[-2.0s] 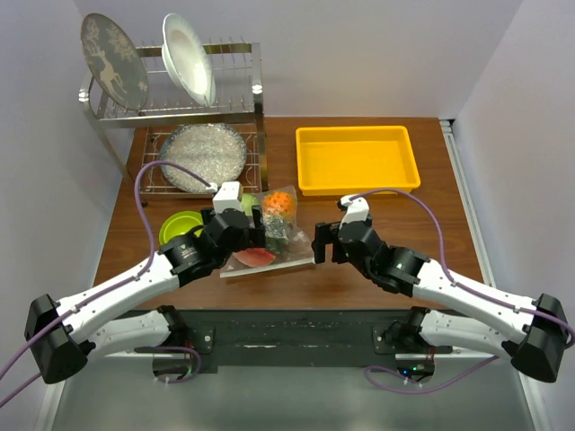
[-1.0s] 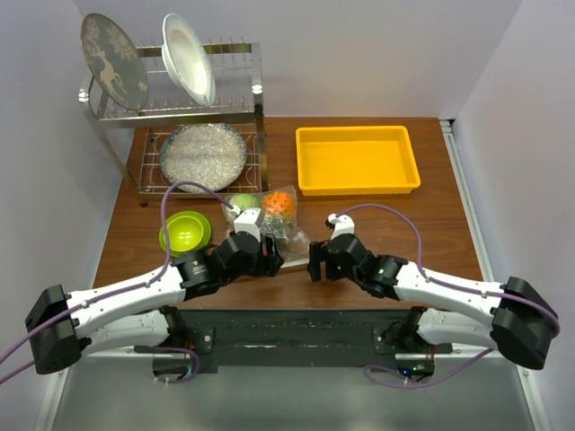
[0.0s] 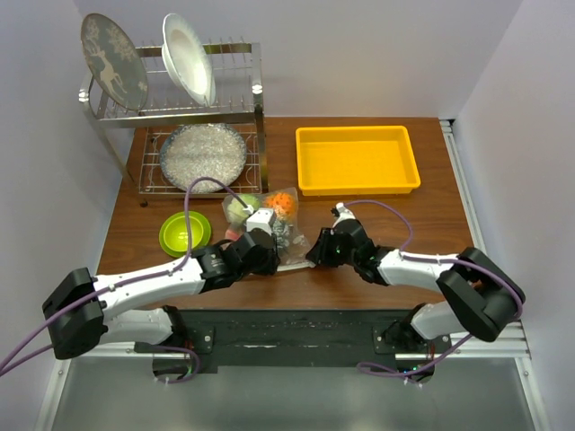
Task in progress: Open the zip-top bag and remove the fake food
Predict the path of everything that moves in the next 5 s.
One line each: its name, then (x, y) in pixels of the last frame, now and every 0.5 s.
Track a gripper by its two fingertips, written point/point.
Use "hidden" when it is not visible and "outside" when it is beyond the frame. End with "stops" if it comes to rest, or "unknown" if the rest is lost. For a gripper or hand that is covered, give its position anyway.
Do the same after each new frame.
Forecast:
clear zip-top bag: (265, 233) (264, 230) (261, 225) stops
robot's left gripper: (272, 260)/(279, 261) (286, 259)/(297, 265) (296, 241)/(310, 255) (279, 241)/(290, 255) (297, 243)/(304, 254) (307, 248)/(310, 256) (307, 251)/(310, 257) (306, 246)/(308, 251) (306, 244)/(308, 246) (304, 240)/(307, 245) (307, 238)/(311, 245)
robot's right gripper: (306, 256)/(311, 256) (310, 250)/(311, 250) (305, 244)/(306, 244) stops

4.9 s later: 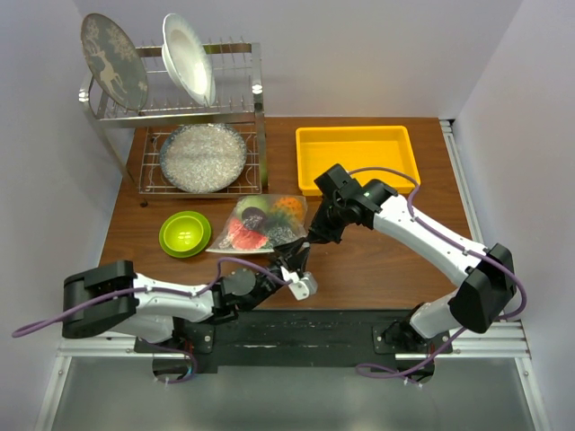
clear zip-top bag: (261, 224) (262, 225) (262, 226) (262, 228) (262, 227) (264, 229) (265, 231) (266, 231) (266, 232) (266, 232) (274, 230)
toy watermelon slice: (247, 236) (247, 236) (247, 238) (246, 240) (245, 239) (247, 242) (248, 244) (250, 245) (251, 246) (251, 245) (259, 244)
robot's left gripper: (306, 239)/(311, 246) (309, 242)/(311, 247) (309, 244)/(310, 245) (302, 242)/(303, 244) (305, 244)/(306, 246) (307, 251)/(308, 253) (308, 251)/(309, 253) (310, 252)/(311, 254) (311, 252)/(312, 254) (310, 252)/(311, 254) (304, 251)/(305, 253)
robot's right gripper: (307, 240)/(308, 240) (308, 241)/(308, 241) (309, 241)/(309, 241) (323, 235)/(323, 236) (313, 240)/(325, 250) (306, 242)/(316, 252) (307, 246)/(314, 254) (307, 247)/(313, 253) (308, 250)/(309, 252) (310, 249)/(310, 250) (320, 242)/(320, 242)

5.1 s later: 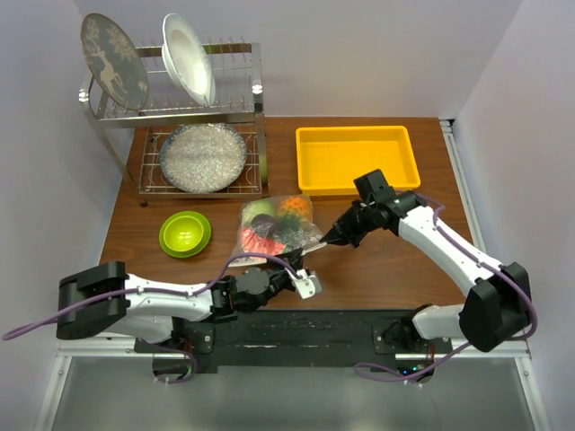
clear zip-top bag: (275, 230) (290, 227) (297, 224) (299, 224) (305, 230) stops
toy watermelon slice: (261, 243) (276, 241) (285, 238) (289, 235) (303, 247) (305, 250) (305, 251) (305, 251) (306, 251) (313, 251) (312, 252)
dark purple toy fruit: (263, 224) (275, 224) (282, 221) (286, 219) (293, 229) hidden hidden hidden hidden hidden hidden
orange toy pineapple: (293, 216) (303, 212) (307, 210) (307, 207) (310, 211) (310, 212) stops
green toy cabbage: (259, 214) (268, 218) (271, 221) (271, 222) (276, 223) stops
robot's left gripper: (303, 250)/(304, 252) (292, 248)/(293, 250) (282, 252)/(283, 254) (273, 254)/(274, 256) (283, 241)/(294, 262) (311, 225)/(320, 239) (326, 223)/(334, 237) (332, 235)/(333, 236) (333, 233)/(333, 233) (332, 215)/(332, 215) (332, 212)/(332, 212)
robot's right gripper: (323, 241)/(323, 241) (339, 219)/(339, 219) (347, 208)/(347, 208) (351, 205)/(351, 205) (355, 213)/(355, 213) (356, 214)/(356, 214) (356, 214)/(356, 214) (356, 215)/(357, 215) (358, 215)/(359, 216) (357, 219)/(366, 223) (326, 240)/(335, 240)

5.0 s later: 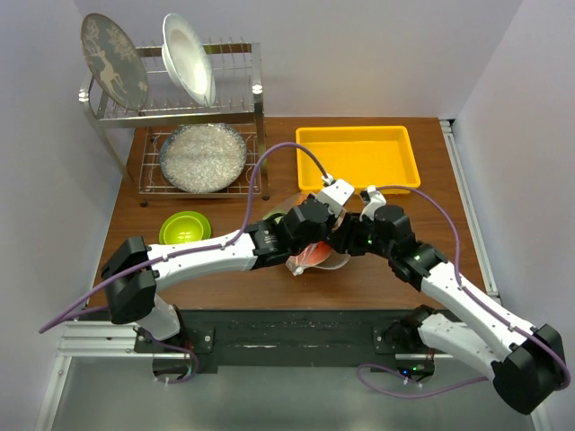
clear zip-top bag: (307, 233) (307, 233) (307, 233) (308, 232) (304, 233) (293, 231) (274, 236) (268, 241) (269, 246) (280, 242) (283, 238)
toy watermelon slice: (312, 252) (312, 253) (311, 253) (315, 252) (325, 250) (332, 237) (333, 210) (339, 168) (329, 172) (331, 174) (332, 176)
orange toy pineapple: (314, 215) (314, 215) (314, 215) (314, 214) (313, 214) (305, 214) (293, 222) (284, 228) (281, 239) (287, 232) hidden
green toy cabbage: (279, 224) (279, 224) (279, 224) (279, 224) (278, 224) hidden hidden hidden hidden (247, 254) (251, 253)
small yellow-orange toy fruit: hidden hidden hidden hidden hidden (296, 241) (269, 244) (256, 250) (258, 260) hidden hidden
robot's left gripper: (332, 212)/(332, 212) (333, 212)/(333, 212) (336, 214)/(336, 214) (334, 211)/(334, 211) (321, 210)/(321, 210) (296, 198)/(296, 198) (271, 208)/(271, 208) (252, 214)/(252, 214) (260, 214)/(260, 214) (309, 208)/(309, 208) (314, 206)/(314, 206)
robot's right gripper: (326, 240)/(335, 240) (324, 248)/(339, 247) (320, 248)/(330, 247) (331, 248)/(333, 247) (341, 241)/(344, 240) (357, 235)/(360, 235) (349, 199)/(352, 199) (351, 158)/(354, 159) (326, 153)/(340, 156) (347, 167)/(360, 170) (310, 243)/(324, 245)

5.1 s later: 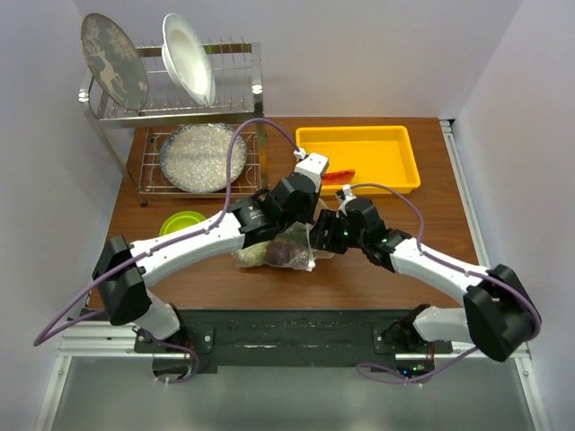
clear zip-top bag: (283, 237) (285, 236) (285, 236) (285, 235) (288, 238) (291, 243) (294, 244) (296, 246) stops
dark purple toy fruit: (279, 253) (282, 251) (281, 251) (281, 249) (284, 254) (286, 261) (286, 265) (288, 270) (289, 272) (291, 272) (294, 272)
green toy cabbage: (252, 252) (256, 250) (256, 250) (256, 245) (259, 245) (263, 251) (267, 249) stops
robot's left gripper: (315, 203)/(315, 203) (317, 202)/(317, 202) (318, 203)/(318, 203) (327, 208)/(327, 208) (302, 207)/(315, 212) (263, 236)/(269, 238) (271, 254)/(271, 254) (278, 258)/(278, 258) (275, 255)/(275, 255) (275, 273)/(275, 273) (282, 275)/(282, 275)
robot's right gripper: (302, 242)/(315, 245) (301, 233)/(316, 240) (293, 236)/(308, 241) (282, 249)/(295, 255) (287, 248)/(300, 253) (297, 250)/(310, 255) (293, 254)/(307, 259) (289, 261)/(305, 263) (297, 263)/(313, 259) (295, 265)/(306, 263) (289, 274)/(304, 271)

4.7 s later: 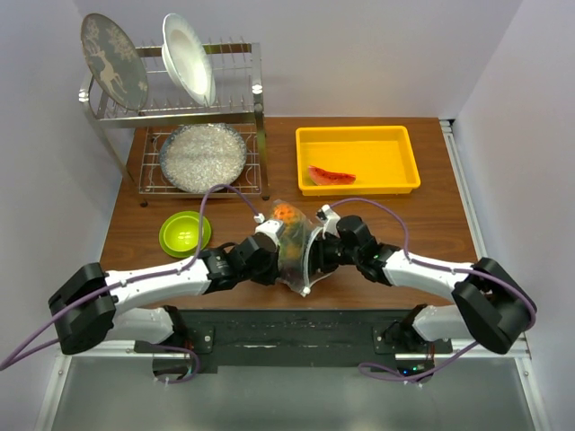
dark purple toy fruit: (293, 273) (296, 271) (302, 269) (326, 266) (345, 225) (365, 176) (374, 174) (377, 173) (381, 172) stops
robot's left gripper: (279, 274)/(279, 274) (281, 277)/(281, 277) (276, 270)/(276, 270) (275, 268)/(275, 268) (277, 266)/(277, 266) (281, 264)/(281, 264) (286, 243)/(286, 243) (279, 228)/(279, 228) (279, 238)/(279, 238) (285, 242)/(285, 242) (288, 247)/(288, 247)
robot's right gripper: (292, 269)/(305, 266) (287, 277)/(303, 273) (295, 271)/(307, 268) (319, 269)/(333, 268) (345, 240)/(363, 241) (361, 160)/(378, 166) (362, 162)/(386, 172) (352, 212)/(364, 215) (311, 259)/(318, 261) (295, 257)/(302, 261) (294, 251)/(305, 257)

